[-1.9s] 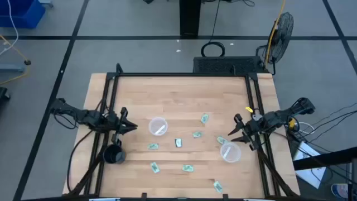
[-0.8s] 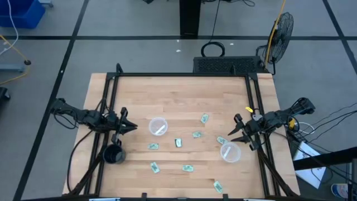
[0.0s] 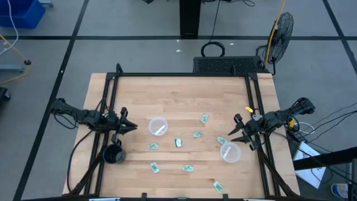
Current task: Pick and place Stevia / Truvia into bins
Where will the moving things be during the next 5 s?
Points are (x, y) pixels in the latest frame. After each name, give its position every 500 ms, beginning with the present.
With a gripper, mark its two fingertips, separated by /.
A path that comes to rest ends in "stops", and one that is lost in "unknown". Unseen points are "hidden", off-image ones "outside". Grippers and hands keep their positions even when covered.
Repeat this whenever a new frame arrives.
robot's left gripper: (137, 127)/(137, 129) (137, 127)/(137, 129) (137, 127)/(137, 128) (138, 121)/(138, 123) (138, 119)/(138, 121) (137, 113)/(137, 115) (132, 98)/(133, 100) (138, 97)/(139, 99) stops
robot's right gripper: (230, 141)/(228, 136) (230, 141)/(228, 136) (230, 141)/(228, 136) (236, 137)/(233, 132) (234, 136)/(231, 131) (222, 117)/(223, 112) (205, 118)/(207, 114) (204, 118)/(206, 114) (205, 116)/(205, 116) (213, 131)/(213, 131) (229, 153)/(229, 153)

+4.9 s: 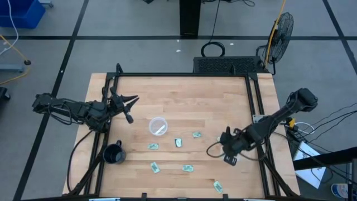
green sweetener packet with dark edge: (178, 143) (178, 143) (178, 143) (178, 143) (178, 143) (178, 143) (178, 143) (171, 135) (162, 125) (157, 119) hidden
robot's left gripper: (138, 96)/(139, 98) (138, 96)/(139, 98) (142, 103)/(143, 105) (156, 127)/(156, 128) (167, 137)/(166, 140) (178, 143)/(176, 150) (178, 143)/(178, 147) (174, 135)/(174, 135) (154, 122)/(154, 122) (158, 128)/(158, 129) (160, 127)/(160, 130)
robot's right gripper: (228, 151)/(228, 151) (230, 152)/(231, 151) (232, 152)/(234, 148) (224, 141)/(226, 138) (207, 124)/(209, 120) (201, 127)/(203, 124) (200, 128)/(202, 124) (200, 128)/(202, 124) (200, 127)/(202, 124) (200, 126)/(202, 123) (197, 127)/(199, 124)

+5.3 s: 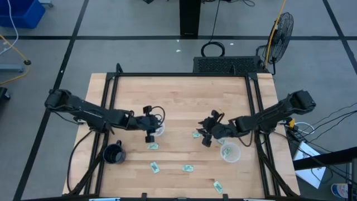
green sweetener packet: (197, 135) (197, 135) (197, 136) (197, 139) (209, 150) hidden hidden hidden hidden hidden (230, 156)
robot's left gripper: (161, 122)/(162, 125) (161, 116)/(162, 120) (161, 116)/(162, 119) (161, 116)/(162, 119) (162, 115)/(162, 119) (162, 115)/(162, 119) (162, 115)/(162, 119) (161, 125)/(161, 129) (151, 143)/(150, 147) (149, 144)/(149, 147) (148, 147)/(148, 147)
robot's right gripper: (195, 130)/(197, 124) (197, 134)/(199, 129) (199, 134)/(200, 131) (198, 136)/(198, 136) (225, 151)/(225, 151) (237, 153)/(237, 153) (234, 155)/(235, 154) (227, 156)/(227, 154) (209, 137)/(209, 135) (204, 137)/(205, 134) (203, 137)/(203, 135)

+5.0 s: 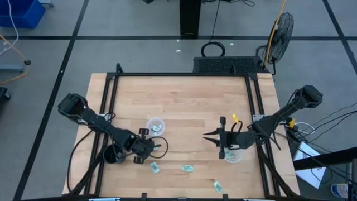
green sweetener packet: (153, 147) (152, 148) (152, 149) (151, 151) (151, 137) (156, 127) stops
robot's left gripper: (148, 147)/(148, 147) (148, 147)/(148, 148) (148, 146)/(147, 151) (148, 148)/(148, 150) (151, 137)/(151, 137) (153, 126)/(153, 126) (153, 123)/(153, 126) (158, 117)/(158, 120) (162, 114)/(161, 117) stops
robot's right gripper: (203, 137)/(203, 135) (203, 137)/(203, 135) (203, 137)/(203, 135) (203, 137)/(203, 135) (203, 137)/(203, 135) (202, 133)/(202, 131) (202, 131)/(202, 129) (205, 118)/(206, 116) (215, 129)/(216, 127) (215, 136)/(219, 132) (219, 141)/(223, 137)

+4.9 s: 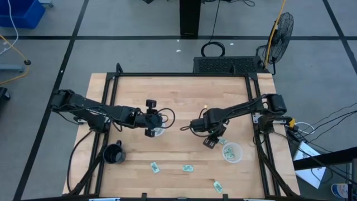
green sweetener packet: (222, 141) (224, 141) hidden hidden hidden hidden hidden hidden (229, 154) stops
robot's left gripper: (161, 114)/(161, 117) (161, 114)/(161, 118) (162, 114)/(161, 117) (162, 114)/(162, 117) (162, 114)/(162, 118) (162, 116)/(162, 119) (163, 116)/(163, 119) (154, 147)/(152, 150) (155, 159)/(154, 163) (155, 161)/(154, 166) (155, 159)/(154, 166)
robot's right gripper: (218, 141)/(221, 136) (223, 143)/(226, 138) (223, 142)/(225, 140) (220, 136)/(221, 136) (231, 150)/(231, 150) (229, 157)/(230, 156) (231, 157)/(233, 155) (211, 139)/(211, 136) (213, 126)/(214, 122) (214, 122)/(214, 118) (212, 114)/(213, 111)

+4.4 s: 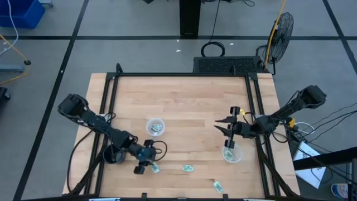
green sweetener packet: (155, 167) (156, 163) (156, 158) (156, 150) (155, 137) (155, 128) hidden hidden hidden hidden hidden
green sweetener packet: (188, 168) (188, 168) (188, 168) (188, 168) (188, 168) (188, 168) (188, 168) (188, 168) (187, 166) (186, 164) (188, 159)
robot's left gripper: (154, 161)/(153, 165) (155, 159)/(153, 166) (154, 160)/(154, 161) (155, 134)/(155, 134) (154, 124)/(154, 125) (155, 125)/(155, 126) (158, 119)/(158, 125) (163, 117)/(163, 123) stops
robot's right gripper: (214, 125)/(215, 121) (212, 115)/(213, 111) (211, 114)/(212, 111) (209, 116)/(210, 113) (207, 119)/(207, 116) (205, 125)/(206, 122) (197, 133)/(198, 127) (185, 165)/(184, 158) (184, 171)/(184, 166) (185, 164)/(185, 160) (185, 159)/(185, 159)

